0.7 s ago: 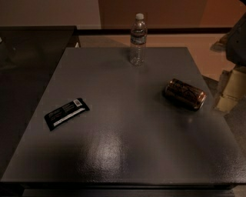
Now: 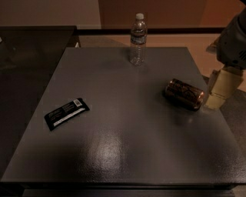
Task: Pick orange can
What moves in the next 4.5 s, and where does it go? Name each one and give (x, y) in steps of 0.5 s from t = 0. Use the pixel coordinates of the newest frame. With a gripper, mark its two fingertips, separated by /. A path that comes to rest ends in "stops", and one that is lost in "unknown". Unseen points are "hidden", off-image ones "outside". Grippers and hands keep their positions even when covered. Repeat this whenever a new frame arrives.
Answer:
orange can: (185, 94) (185, 94) (185, 94) (185, 94) (185, 94) (185, 94) (186, 92) (185, 87) (186, 74) (186, 60)
robot gripper: (208, 111)/(206, 91) (198, 109)/(199, 89) (187, 108)/(191, 87) (185, 110)/(191, 88) (183, 113)/(191, 89) (184, 109)/(191, 91) (186, 105)/(190, 90) (186, 100)/(190, 85) (187, 88)/(191, 73) (188, 76)/(191, 61)

